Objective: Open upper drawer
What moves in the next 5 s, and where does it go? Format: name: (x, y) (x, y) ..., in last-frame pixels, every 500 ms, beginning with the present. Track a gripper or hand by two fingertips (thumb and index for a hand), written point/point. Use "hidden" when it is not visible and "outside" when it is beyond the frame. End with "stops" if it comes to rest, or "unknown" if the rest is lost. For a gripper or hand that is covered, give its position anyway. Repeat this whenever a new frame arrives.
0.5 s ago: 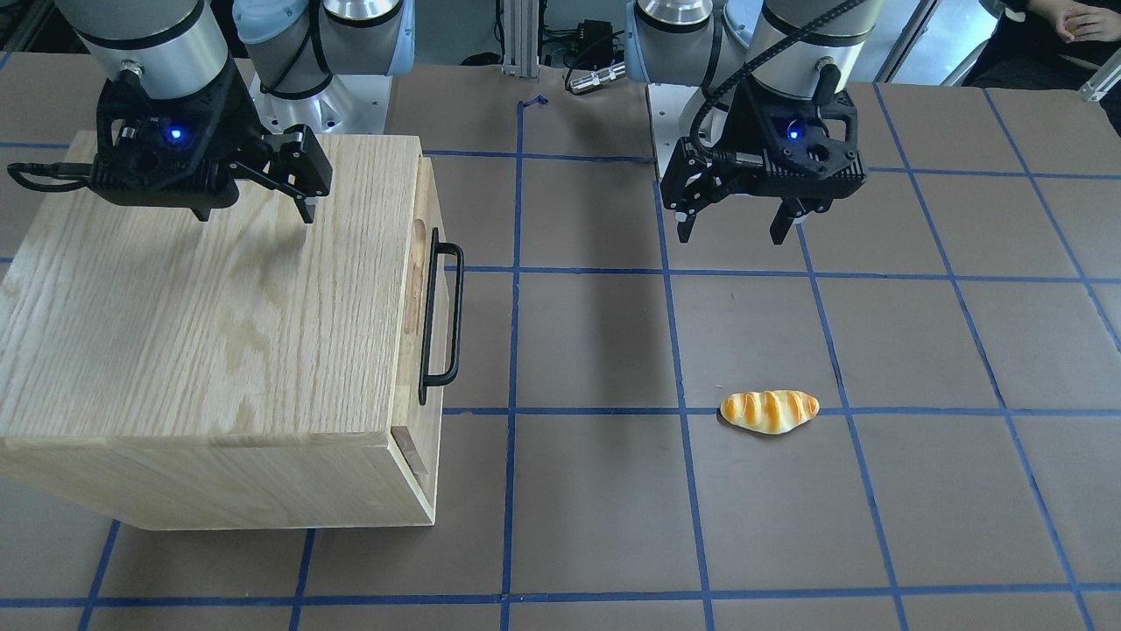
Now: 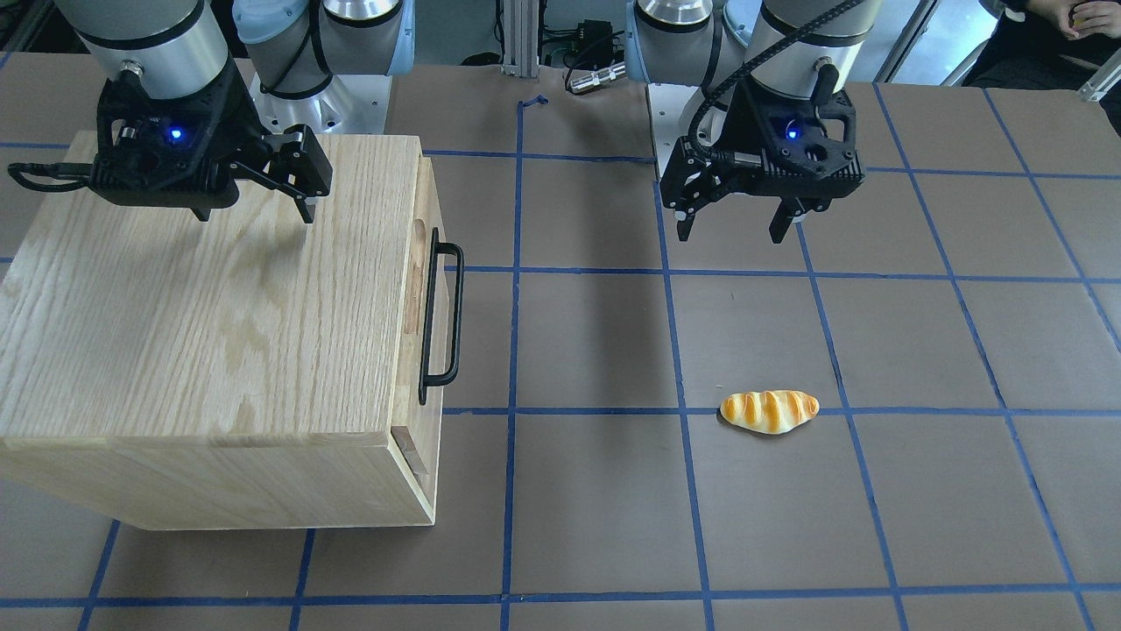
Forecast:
wooden upper drawer with black handle: (320, 317) (320, 317) (320, 317) (320, 317) (320, 317) (320, 317) (320, 317) (352, 317) (397, 317) (469, 317) (513, 317)
robot's left gripper: (773, 230)/(687, 232) (773, 229)/(687, 230) (759, 237)/(674, 237) (658, 274)/(578, 266) (563, 301)/(486, 290) (538, 315)/(462, 302) (522, 313)/(446, 295) (533, 325)/(459, 306) (609, 343)/(534, 331) (678, 332)/(604, 322) (735, 325)/(660, 319)

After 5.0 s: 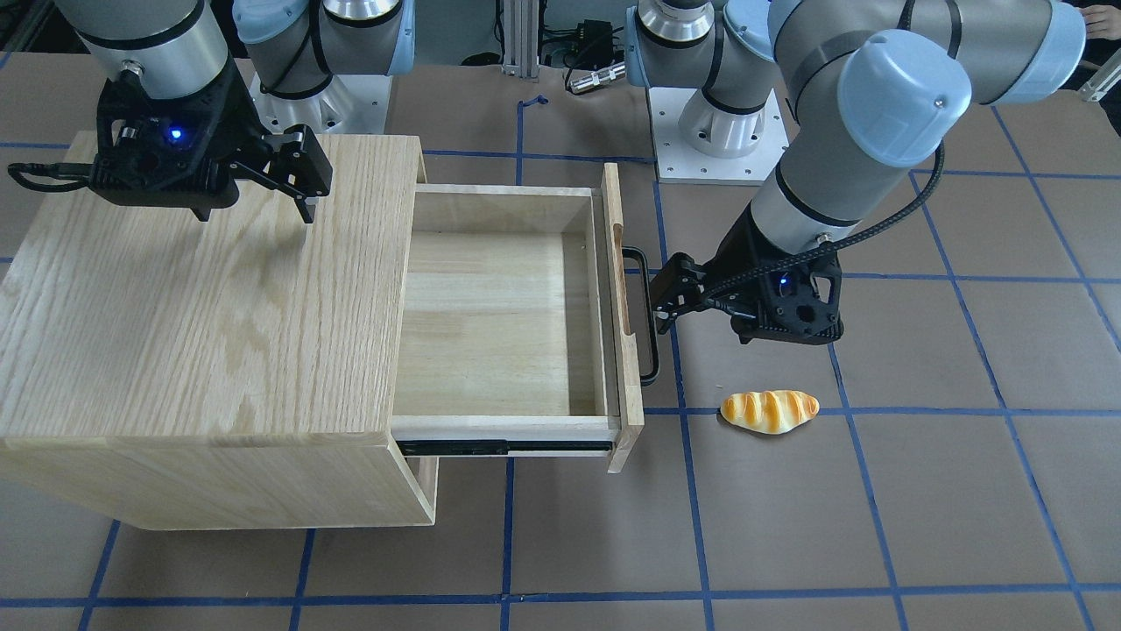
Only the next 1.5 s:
human hand on the right: (1086, 11)/(1082, 25) (1081, 13)/(1074, 26) (1077, 17)/(1066, 29) (1072, 26)/(1060, 38)
robot's left gripper: (740, 324)/(664, 319) (788, 278)/(706, 278) (806, 206)/(719, 210) (791, 185)/(703, 193)

